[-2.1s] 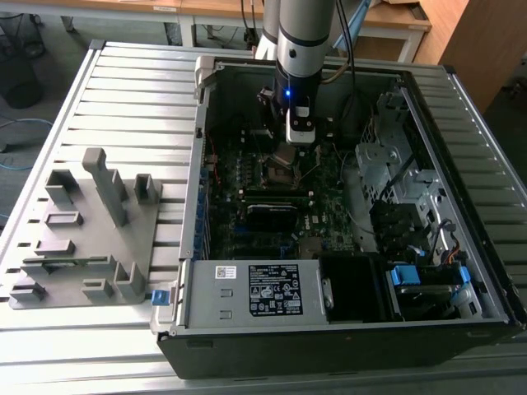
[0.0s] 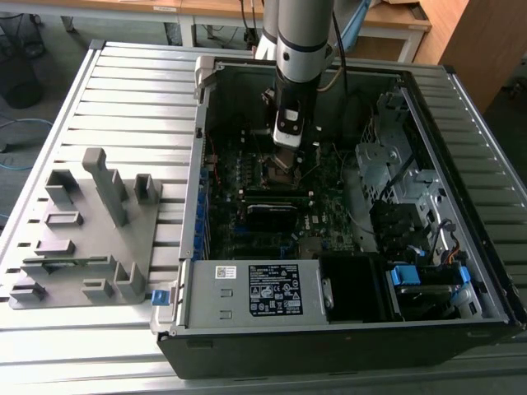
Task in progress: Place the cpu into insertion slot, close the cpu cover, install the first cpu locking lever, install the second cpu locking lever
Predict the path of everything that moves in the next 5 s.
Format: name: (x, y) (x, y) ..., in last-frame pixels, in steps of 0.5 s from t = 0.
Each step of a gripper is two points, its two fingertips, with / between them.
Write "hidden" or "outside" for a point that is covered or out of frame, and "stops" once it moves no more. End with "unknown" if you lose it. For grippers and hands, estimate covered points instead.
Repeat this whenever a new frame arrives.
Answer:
black robot gripper: (278, 148)/(291, 163) (279, 148)/(291, 164) (280, 148)/(291, 165) (282, 148)/(290, 165) (282, 148)/(290, 166) (283, 148)/(290, 167) (284, 149)/(289, 167) (285, 149)/(289, 168) stops

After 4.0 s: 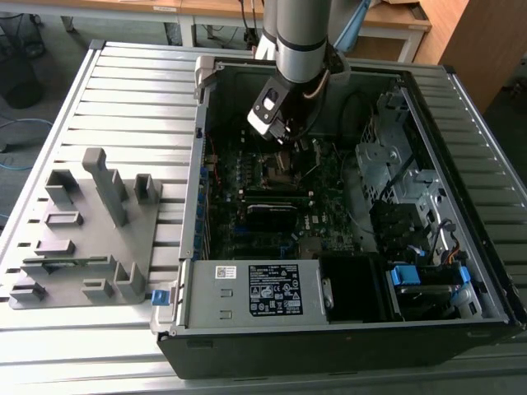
black robot gripper: (287, 150)/(288, 168) (288, 150)/(288, 169) (289, 151)/(287, 169) (289, 152)/(287, 170) (288, 152)/(287, 170) (288, 153)/(286, 171) (287, 153)/(286, 171) (287, 154)/(285, 172) (285, 155)/(284, 173) stops

